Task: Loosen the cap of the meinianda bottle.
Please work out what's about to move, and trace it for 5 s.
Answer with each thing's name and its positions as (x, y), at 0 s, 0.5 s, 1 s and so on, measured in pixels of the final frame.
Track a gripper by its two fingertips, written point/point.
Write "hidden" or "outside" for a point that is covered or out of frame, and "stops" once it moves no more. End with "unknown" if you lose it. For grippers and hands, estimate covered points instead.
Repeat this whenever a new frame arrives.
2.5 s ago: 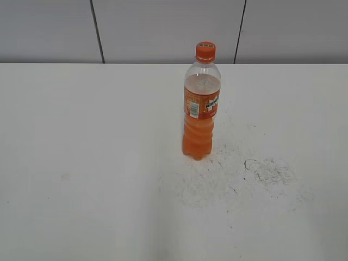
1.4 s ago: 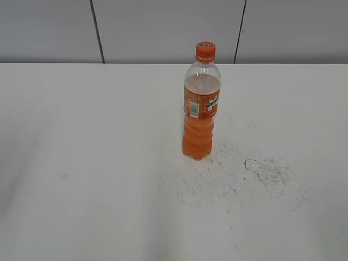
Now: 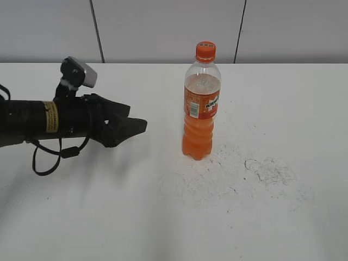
robot's left gripper: (138, 112)/(152, 126) (172, 121)/(178, 136) (182, 122)/(189, 143) (196, 127)/(201, 147) (214, 130)/(220, 152) (218, 135)/(223, 154) (218, 136)/(223, 154) stops
robot's right gripper: outside outside outside outside outside outside outside outside (307, 50)/(324, 66) outside/(279, 10) (214, 13)/(241, 20)

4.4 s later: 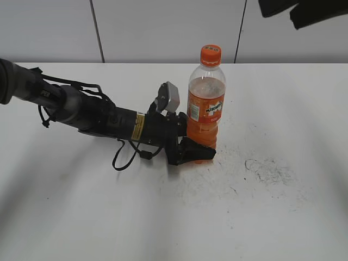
robot's right gripper: (263, 6)/(289, 17) (216, 8)/(243, 15) (207, 41)/(232, 45) (204, 51)/(227, 54) (204, 51)/(219, 50) (206, 53)/(213, 47) (204, 55)/(212, 45) (205, 51)/(223, 52) (208, 54)/(214, 48) (199, 52)/(223, 50) (206, 58)/(220, 57)

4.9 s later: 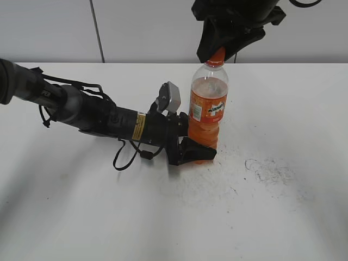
robot's right gripper: (206, 57)/(222, 57) (211, 61)/(215, 51) (196, 55)/(222, 50) (211, 54)/(224, 52) (212, 57)/(216, 47) (203, 52)/(223, 52) (211, 55)/(218, 48) (203, 56)/(215, 42) (207, 51)/(220, 50) (209, 55)/(212, 45) (203, 49)/(227, 46)

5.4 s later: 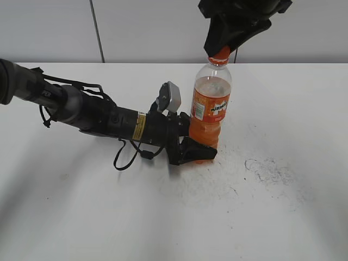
orange bottle cap: (219, 53) (215, 53) (214, 53) (213, 53) (212, 53) (212, 53) (213, 53) (214, 52) (213, 52) (212, 46) (235, 48)
robot's right gripper: (215, 51)/(228, 49) (213, 56)/(215, 44) (204, 51)/(227, 48) (212, 53)/(218, 46) (208, 57)/(217, 41) (202, 48)/(223, 49) (207, 50)/(226, 49) (211, 51)/(222, 48) (211, 54)/(214, 44) (208, 52)/(210, 42) (229, 20)/(236, 13)

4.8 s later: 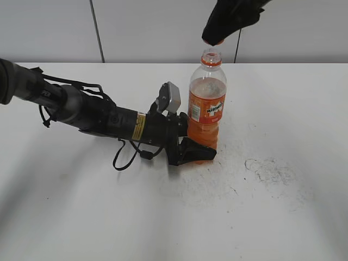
orange bottle cap: (213, 38) (268, 63) (280, 118) (269, 145) (258, 159) stops
robot's left gripper: (220, 139)/(224, 158) (220, 139)/(224, 158) (220, 139)/(224, 158) (220, 139)/(224, 158) (220, 139)/(224, 158) (220, 139)/(224, 158) (211, 138)/(215, 159) (199, 139)/(202, 159) (178, 127)/(182, 144) (147, 106)/(157, 120) (117, 96)/(132, 108)
robot's right gripper: (211, 37)/(215, 27) (268, 34)/(278, 31) (273, 123)/(284, 120) (255, 158)/(266, 154) (254, 159)/(265, 156) (249, 152)/(271, 147) (250, 142)/(272, 138) (250, 139)/(273, 135) (250, 139)/(273, 135) (254, 125)/(278, 120) (260, 113)/(286, 107)

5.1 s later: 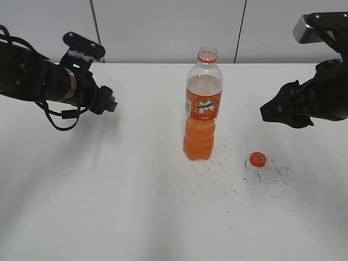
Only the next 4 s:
robot's left gripper: (108, 97)/(126, 107) (76, 92)/(103, 97) (34, 72)/(67, 78) outside outside stops
robot's right gripper: (263, 112)/(288, 107) (279, 122)/(305, 113) (328, 148)/outside outside outside stops

